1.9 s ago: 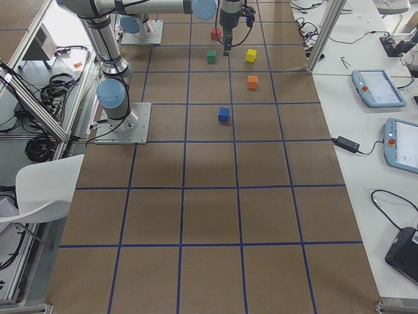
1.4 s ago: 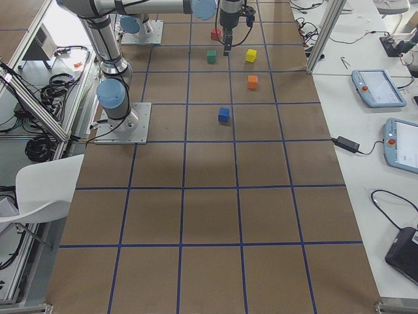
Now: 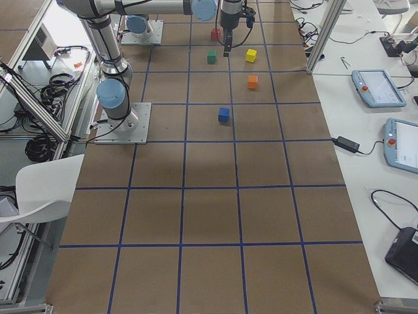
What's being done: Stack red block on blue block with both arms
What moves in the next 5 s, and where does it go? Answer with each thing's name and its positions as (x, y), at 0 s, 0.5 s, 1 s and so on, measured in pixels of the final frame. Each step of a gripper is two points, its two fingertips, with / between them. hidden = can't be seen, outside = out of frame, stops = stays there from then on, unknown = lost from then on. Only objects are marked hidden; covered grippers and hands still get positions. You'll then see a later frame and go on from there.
red block: (216, 34) (217, 34) (217, 34) (217, 34) (227, 37) (231, 45) (225, 63) (222, 74) (220, 78) stops
robot's left gripper: (225, 15)/(222, 23) (221, 25)/(216, 32) (218, 29)/(213, 36) (220, 29)/(217, 34) (232, 30)/(232, 34) (231, 43)/(231, 48) (224, 62)/(224, 68) (221, 71)/(222, 76) (224, 58)/(225, 68) (229, 28)/(231, 37) (233, 5)/(234, 13)
robot's right gripper: (225, 43)/(226, 56) (226, 43)/(226, 56) (225, 43)/(226, 57) (225, 44)/(226, 57) (225, 44)/(225, 57) (226, 45)/(226, 58) (226, 45)/(226, 58) (225, 45)/(226, 58) (225, 45)/(225, 59) (221, 52)/(221, 65) (215, 62)/(216, 74)

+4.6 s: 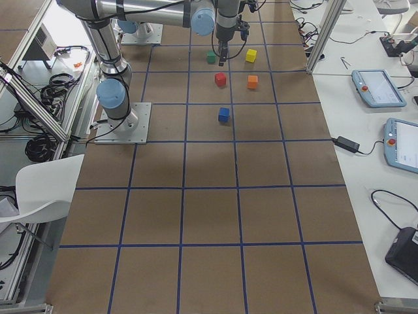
red block: (220, 79) (220, 79) (221, 80) (221, 80) (222, 79) (222, 79) (223, 85) (223, 97) (223, 107) stops
robot's left gripper: (231, 19)/(233, 28) (232, 2)/(233, 10) stops
robot's right gripper: (219, 54)/(219, 67) (214, 65)/(216, 78) (215, 70)/(218, 82) (215, 73)/(218, 84) (218, 73)/(222, 83) (220, 75)/(222, 82) (223, 78)/(224, 85) (222, 96)/(221, 103) (223, 103)/(221, 110) (225, 104)/(224, 112) (226, 104)/(224, 112)

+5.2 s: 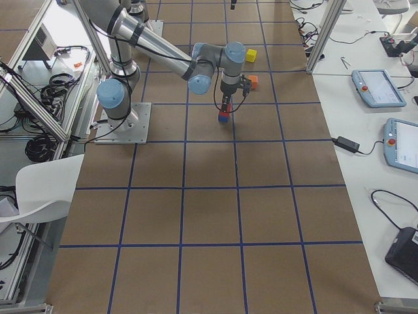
robot's left gripper: (232, 1)/(233, 10) (232, 1)/(233, 10) (232, 1)/(233, 10) (232, 1)/(233, 10) (232, 1)/(233, 10) (232, 1)/(233, 9) (232, 1)/(233, 9) outside/(233, 8) outside outside outside
robot's right gripper: (226, 104)/(224, 112) (226, 104)/(225, 112) (226, 104)/(225, 111) (226, 104)/(225, 111) (227, 103)/(225, 111) (227, 102)/(225, 112) (229, 95)/(226, 107) (230, 69)/(228, 83) (232, 48)/(233, 61) (232, 49)/(233, 62) (235, 45)/(235, 59)

